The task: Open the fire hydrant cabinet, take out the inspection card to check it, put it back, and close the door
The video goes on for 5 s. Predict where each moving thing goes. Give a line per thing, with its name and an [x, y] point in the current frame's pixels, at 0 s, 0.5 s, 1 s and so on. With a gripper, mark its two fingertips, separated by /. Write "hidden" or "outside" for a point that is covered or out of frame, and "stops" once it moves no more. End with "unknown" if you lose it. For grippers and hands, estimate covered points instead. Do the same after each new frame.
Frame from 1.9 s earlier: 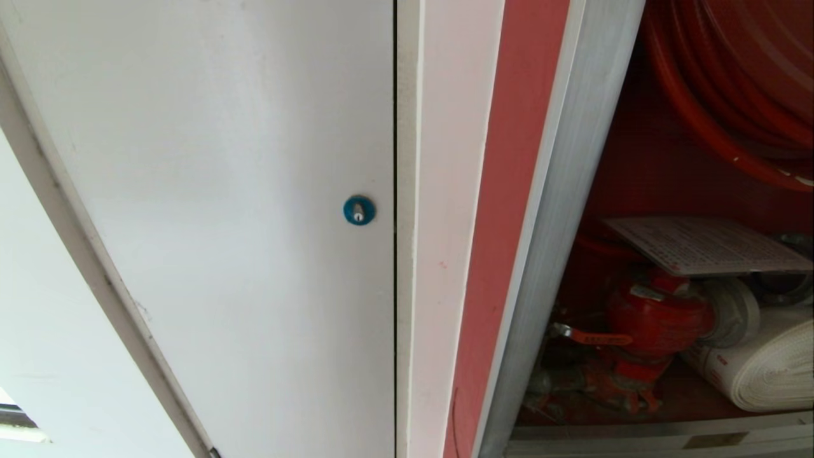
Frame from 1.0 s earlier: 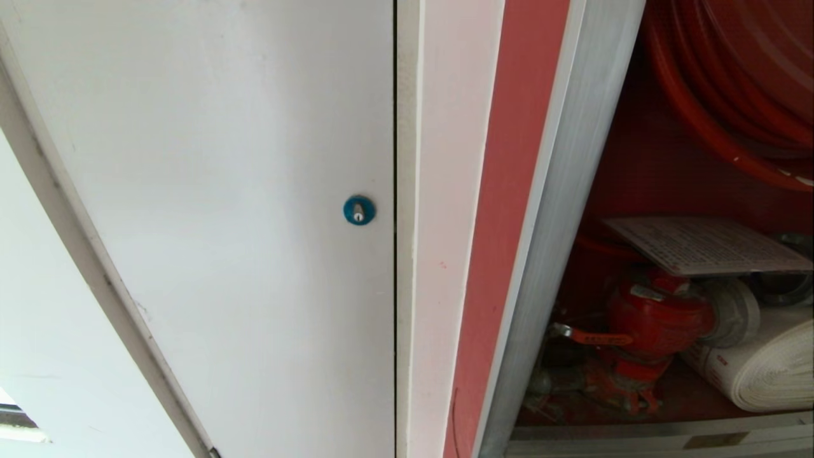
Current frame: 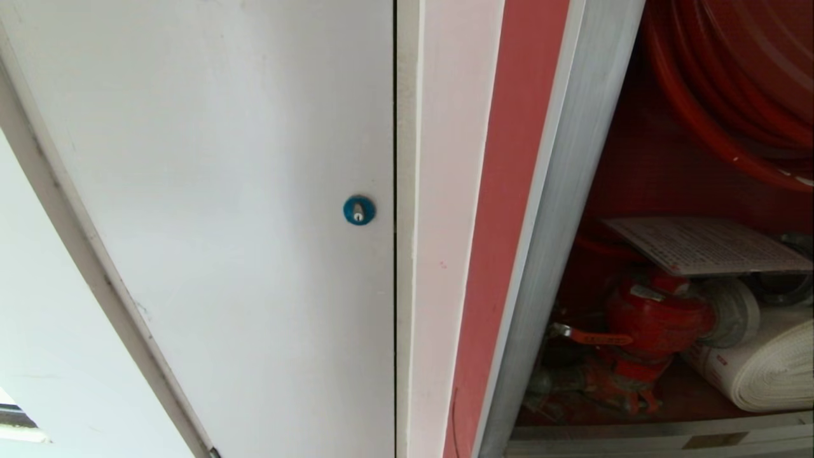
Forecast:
black robot gripper: outside outside outside outside outside outside [795, 216]/[772, 302] [786, 214]/[764, 300] [774, 212]/[752, 296] [766, 217]/[747, 282] [759, 239]/[751, 261]

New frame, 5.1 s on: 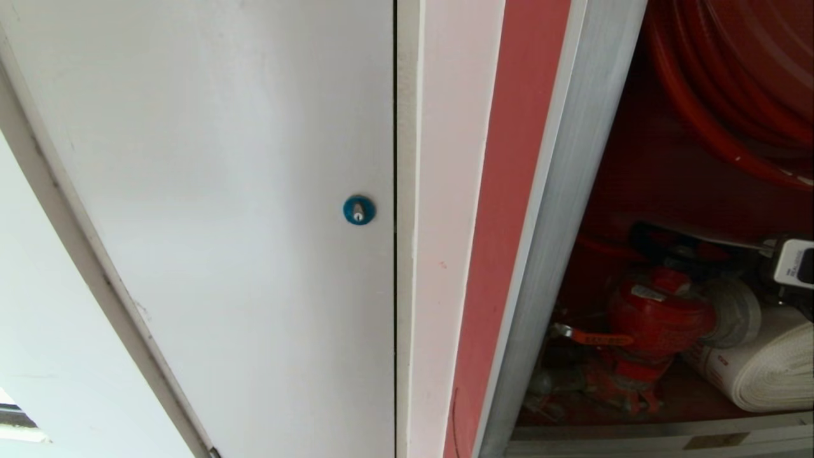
inspection card in clear plastic sleeve: [708, 237] [719, 241] [742, 262] [764, 279] [786, 295] [797, 295] [803, 279] [810, 261] hidden hidden hidden
black robot gripper: [757, 246]/[753, 256] [777, 240]/[773, 251] outside outside outside outside outside outside outside outside outside

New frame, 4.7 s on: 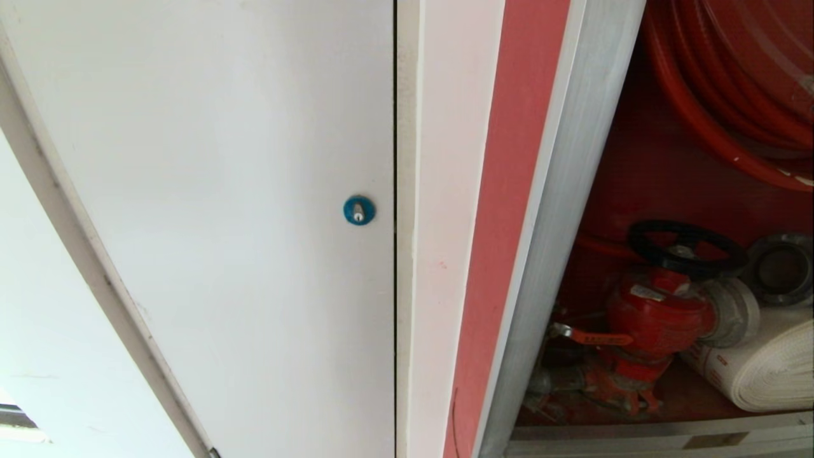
inspection card in clear plastic sleeve: hidden hidden [811, 318] [810, 314] [809, 261] [788, 206] [723, 196] [678, 169] [667, 173] [681, 147] [623, 172]
black robot gripper: outside outside outside outside outside outside outside [695, 326]/[698, 334] [667, 342]/[671, 350] [664, 336]/[668, 343] [600, 352]/[604, 359]

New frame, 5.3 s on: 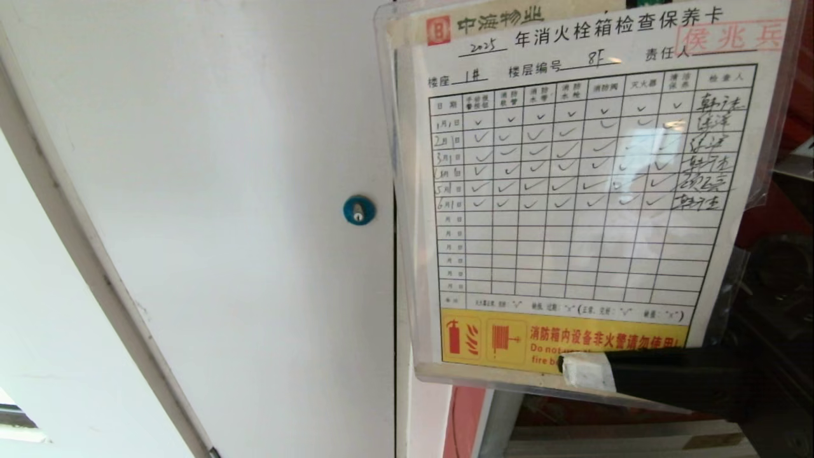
inspection card in clear plastic sleeve: [582, 193] [557, 238] [598, 252] [624, 257] [649, 260] [646, 267] [623, 256] [594, 258] [564, 266] [564, 264] [607, 227]
black robot gripper: [558, 365]/[562, 371] [545, 397]/[549, 404] [570, 421]/[574, 427] [604, 441]/[608, 444] [635, 457]/[639, 457] [632, 457]/[636, 457] [611, 457]/[615, 457] [587, 457]/[591, 457] [564, 457]/[568, 457] [564, 457]/[568, 457] [588, 448]/[592, 451]

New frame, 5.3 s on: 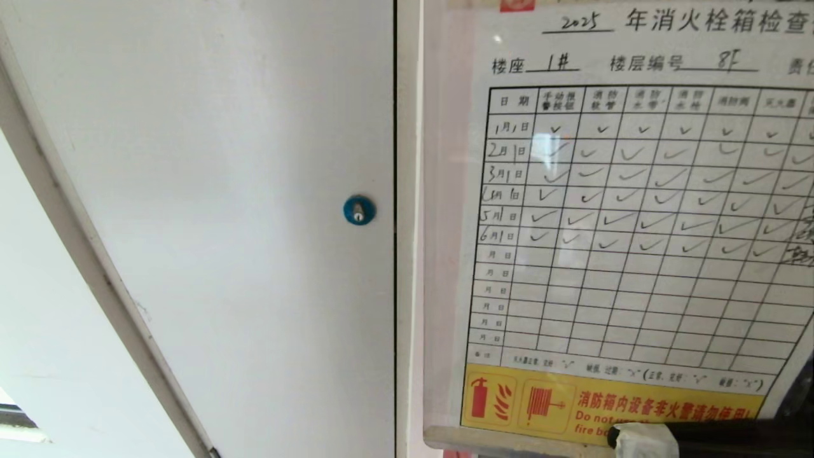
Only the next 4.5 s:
inspection card in clear plastic sleeve: [642, 193] [695, 151] [757, 114] [804, 118] [809, 165] [809, 161] [796, 174] [776, 192] [756, 198] [740, 204]
black robot gripper: [608, 438]/[612, 444] [658, 389]/[661, 396] [730, 351]/[734, 359] outside outside outside outside outside outside outside

